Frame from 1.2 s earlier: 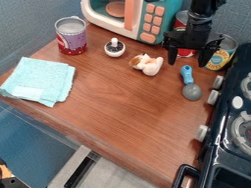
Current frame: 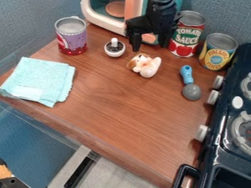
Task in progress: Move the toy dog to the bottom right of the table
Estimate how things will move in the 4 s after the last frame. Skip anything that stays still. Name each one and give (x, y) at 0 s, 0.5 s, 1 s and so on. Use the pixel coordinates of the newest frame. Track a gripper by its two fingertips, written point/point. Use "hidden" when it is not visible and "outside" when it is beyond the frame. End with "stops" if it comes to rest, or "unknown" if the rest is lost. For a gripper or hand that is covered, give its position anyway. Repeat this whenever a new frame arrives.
white and brown plush dog: (145, 65) (147, 65) (148, 65) (147, 62) (151, 46) (159, 74) (140, 118) (139, 128) (138, 133)
black robot gripper: (136, 51)/(164, 47) (135, 65)/(160, 59) (135, 73)/(156, 66) (138, 69)/(154, 63) (140, 53)/(156, 47) (145, 82)/(163, 75) (126, 125)/(146, 117) (124, 135)/(147, 127) (123, 141)/(148, 132)

